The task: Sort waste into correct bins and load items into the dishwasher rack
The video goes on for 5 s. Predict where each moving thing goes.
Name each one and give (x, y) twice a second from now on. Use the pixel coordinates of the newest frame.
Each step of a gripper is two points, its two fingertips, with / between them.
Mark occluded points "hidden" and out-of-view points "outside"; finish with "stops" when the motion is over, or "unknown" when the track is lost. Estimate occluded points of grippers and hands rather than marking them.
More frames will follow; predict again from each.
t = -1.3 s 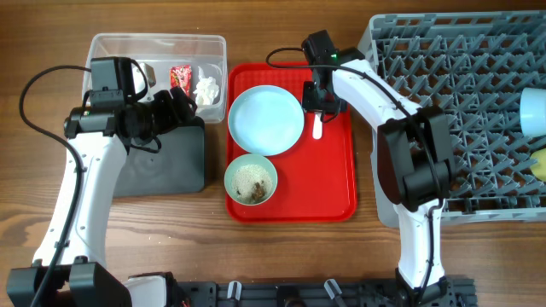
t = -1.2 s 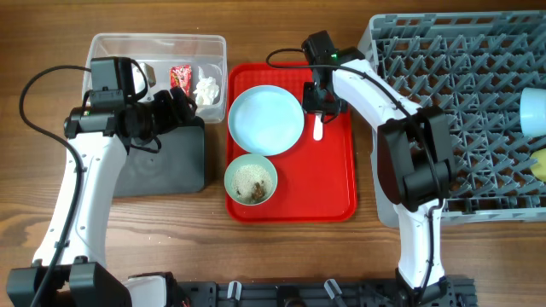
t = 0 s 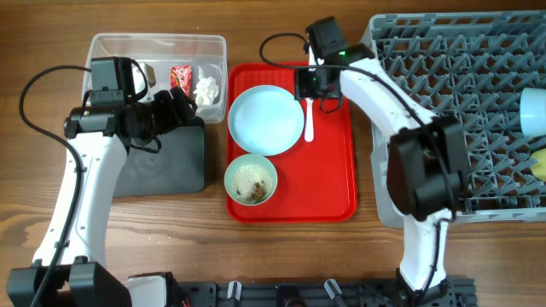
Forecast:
white plastic fork: (310, 110) (312, 114) (315, 117) (317, 121) (318, 122) (318, 122) (318, 122) (317, 124) (320, 125) (397, 122) (394, 151)
robot's right gripper: (297, 91)/(318, 91) (301, 94)/(318, 95) (311, 98)/(319, 99) (314, 105)/(323, 105) (315, 94)/(325, 94) (318, 95)/(331, 96) (310, 105)/(327, 106) (314, 106)/(322, 106) (316, 108)/(324, 108) (391, 99)/(400, 99) (389, 123)/(404, 122)

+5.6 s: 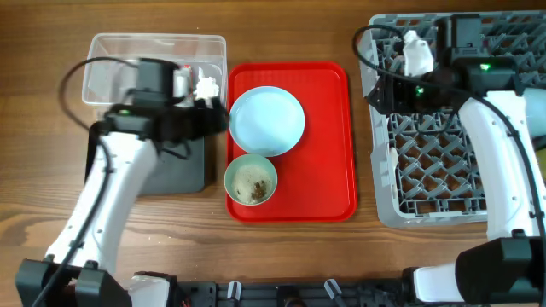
green bowl: (251, 179) (251, 179) (261, 179) (246, 171) (184, 141) (151, 136) (128, 134) (180, 134) hidden (280, 125) (278, 125)
black bin: (145, 157) (145, 157) (145, 157) (140, 157) (114, 157) stops
white rice with brown food scrap: (252, 183) (252, 183) (262, 184) (246, 177) (180, 147) (146, 160) (131, 162) stops
robot's left gripper: (188, 126)/(223, 115) (276, 169)/(315, 180) (286, 187)/(293, 189) (282, 179)/(282, 179) (205, 130)/(205, 130) (147, 121)/(147, 121) (108, 121)/(108, 121) (137, 117)/(137, 117) (306, 138)/(306, 138) (254, 120)/(288, 122) (147, 129)/(184, 107)
robot's right gripper: (370, 99)/(392, 99) (371, 109)/(410, 113) (371, 112)/(410, 116) (371, 114)/(410, 119) (371, 115)/(410, 120) (371, 116)/(410, 121) (371, 118)/(411, 123) (371, 118)/(411, 124) (372, 117)/(411, 123) (363, 95)/(400, 101) (295, 128)/(312, 131)

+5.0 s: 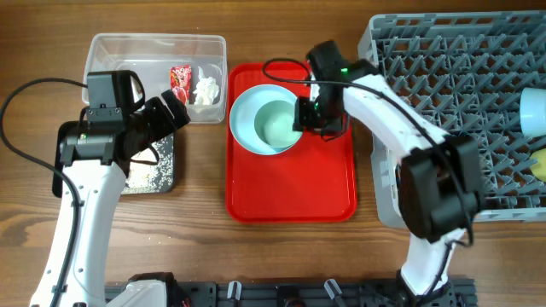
green bowl: (278, 125) (375, 43) (489, 74) hidden hidden (483, 82) hidden (483, 82) stops
light blue plate: (267, 119) (282, 125) (282, 125) (282, 125) (282, 125) (294, 111) (356, 40) (407, 51) (427, 67) stops
robot's left gripper: (147, 129)/(184, 107) (147, 129)/(184, 107) (147, 129)/(184, 108) (147, 128)/(184, 107) (147, 128)/(184, 107) (147, 128)/(184, 107) (147, 128)/(184, 107) (148, 129)/(184, 108) (148, 129)/(184, 108) (173, 154)/(213, 140) (150, 172)/(191, 159)
robot's right gripper: (295, 128)/(312, 131) (406, 51)/(407, 51) outside (515, 82)/(515, 82) (430, 46)/(456, 52) (310, 120)/(331, 121) (369, 51)/(370, 51) (497, 33)/(497, 33) (423, 68)/(453, 71) (406, 93)/(449, 107) (407, 150)/(453, 157)

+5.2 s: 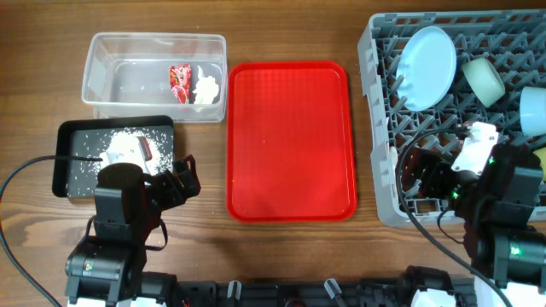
robot's left gripper: (150, 172)/(191, 159) (150, 172)/(191, 159) (150, 173)/(191, 159) (150, 173)/(191, 159) (150, 173)/(191, 159) (137, 169)/(176, 159) stops
robot's right gripper: (405, 149)/(450, 157) (391, 153)/(436, 153) (386, 158)/(430, 153) stops

